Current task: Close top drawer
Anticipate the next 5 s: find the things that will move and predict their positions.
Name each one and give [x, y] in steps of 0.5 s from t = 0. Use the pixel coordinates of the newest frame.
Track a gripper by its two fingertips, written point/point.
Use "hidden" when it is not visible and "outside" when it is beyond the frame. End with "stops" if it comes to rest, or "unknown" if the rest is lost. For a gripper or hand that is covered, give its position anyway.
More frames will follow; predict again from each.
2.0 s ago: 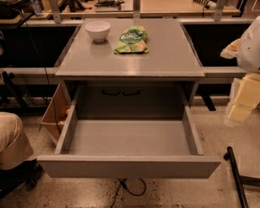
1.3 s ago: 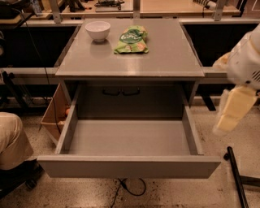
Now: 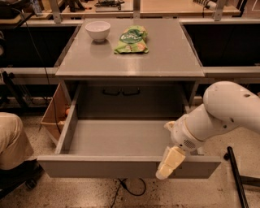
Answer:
grey drawer: [129, 132] [129, 132] [129, 132] [129, 130] [129, 124] [130, 118] [130, 116] [130, 115] stops
robot gripper with yellow fingers: [160, 176]/[165, 126] [150, 175]/[157, 127] [142, 172]/[151, 125] [135, 166]/[144, 125] [129, 151]/[135, 124] [123, 137]/[127, 124] [122, 132]/[124, 124] [119, 130]/[121, 123] [114, 125]/[116, 119] [109, 118]/[111, 114] [104, 111]/[105, 108]

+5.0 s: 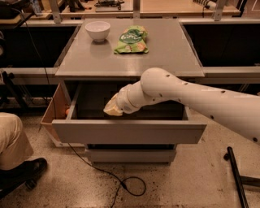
grey drawer: [130, 113] [130, 113] [130, 113] [130, 113] [130, 113] [130, 113] [130, 113] [130, 112] [130, 111] [130, 109] [130, 106]
robot gripper with yellow fingers: [104, 111]/[105, 108] [108, 110]/[109, 108] [115, 113]/[116, 110] [123, 125]/[124, 122] [123, 131]/[125, 128] [120, 134]/[121, 131] [117, 137]/[118, 134] [115, 132]/[116, 129] [113, 127]/[113, 124] [106, 121]/[106, 118] [97, 113]/[98, 110]

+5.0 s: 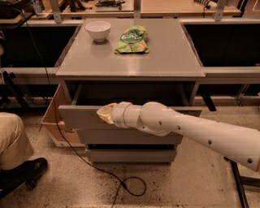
grey drawer: [130, 106] [130, 104] [130, 103] [130, 102] stops
robot gripper with yellow fingers: [97, 113]/[98, 110] [95, 111]/[96, 109] [93, 109]/[94, 107] [91, 107]/[92, 105] [89, 105]/[91, 103] [93, 107]/[94, 105] [96, 108]/[98, 106] [98, 107]/[100, 105] [99, 105]/[100, 103] [104, 108]/[105, 106] [118, 111]/[119, 109]

